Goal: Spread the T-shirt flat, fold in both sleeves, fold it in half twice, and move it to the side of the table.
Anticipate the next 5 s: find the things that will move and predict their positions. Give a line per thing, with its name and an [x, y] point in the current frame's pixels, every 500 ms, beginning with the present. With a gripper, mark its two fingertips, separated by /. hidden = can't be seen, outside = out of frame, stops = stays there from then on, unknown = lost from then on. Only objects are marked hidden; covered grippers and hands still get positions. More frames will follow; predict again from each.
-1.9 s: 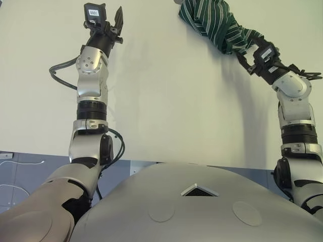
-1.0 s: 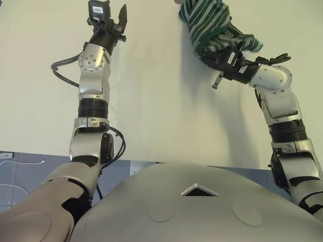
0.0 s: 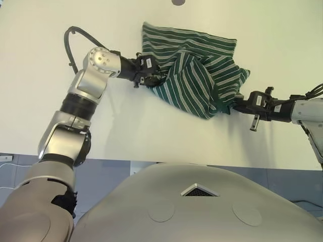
green striped T-shirt: [194, 70] [192, 70] [190, 78] [187, 91] [182, 101] [176, 103] [176, 91] [175, 83] [181, 79] [194, 72] [193, 75]
left gripper: [167, 73]/[166, 79] [181, 57]/[182, 67] [172, 77]/[173, 86] [148, 119]/[148, 125] [124, 150]/[122, 155] [124, 102]/[123, 116] [149, 59]/[149, 64] [144, 36]/[145, 51] [159, 99]/[159, 112] [110, 82]/[118, 87] [120, 87]/[124, 89]
right gripper: [232, 106]/[232, 103] [228, 103]/[229, 100] [230, 115]/[230, 112] [236, 136]/[236, 133] [240, 147]/[240, 139] [229, 137]/[231, 120] [236, 136]/[243, 119] [224, 76]/[236, 62] [233, 44]/[240, 39] [286, 45]/[308, 41] [258, 106]/[271, 109]

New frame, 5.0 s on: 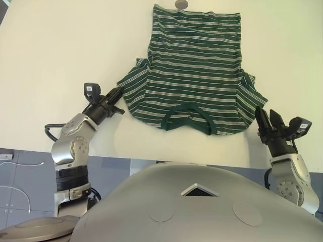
green striped T-shirt: [193, 75] [192, 75] [192, 75] [194, 74] [195, 74] [193, 73] [191, 72] [191, 72] [191, 72] [190, 71] [188, 68]
left gripper: [120, 87]/[124, 89] [111, 83]/[120, 84] [121, 84]/[123, 85] [147, 87]/[149, 89] [155, 81]/[163, 87] [148, 82]/[156, 94] [138, 94]/[141, 112] [136, 102]/[137, 117] [140, 109]/[140, 116] [142, 94]/[142, 97] [142, 65]/[142, 68]
right gripper: [258, 106]/[271, 109] [259, 104]/[273, 106] [256, 101]/[270, 103] [259, 102]/[272, 105] [259, 100]/[266, 101] [247, 102]/[251, 99] [227, 108]/[234, 99] [222, 117]/[229, 106] [229, 127]/[233, 116] [232, 109]/[234, 100] [233, 73]/[234, 67]

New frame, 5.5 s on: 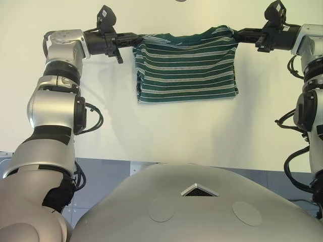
green striped T-shirt: [186, 66] [186, 66] [186, 67] [209, 73] [198, 63] [194, 60] [192, 69] [190, 81] [188, 76] [196, 63] [226, 46]
left gripper: [141, 36]/[142, 39] [125, 21]/[133, 27] [109, 5]/[124, 15] [121, 9]/[137, 26] [148, 63]/[151, 85] [164, 88]/[162, 105] [163, 100]/[161, 111] [158, 112]/[157, 117] [159, 63]/[160, 68] [153, 19]/[160, 26] [137, 0]/[149, 5]
right gripper: [234, 37]/[234, 33] [194, 58]/[194, 54] [154, 79]/[154, 75] [214, 68]/[223, 50] [201, 48]/[208, 35] [217, 78]/[226, 61] [223, 103]/[229, 90] [222, 123]/[224, 117] [228, 80]/[229, 76] [227, 36]/[232, 29] [232, 46]/[237, 41]

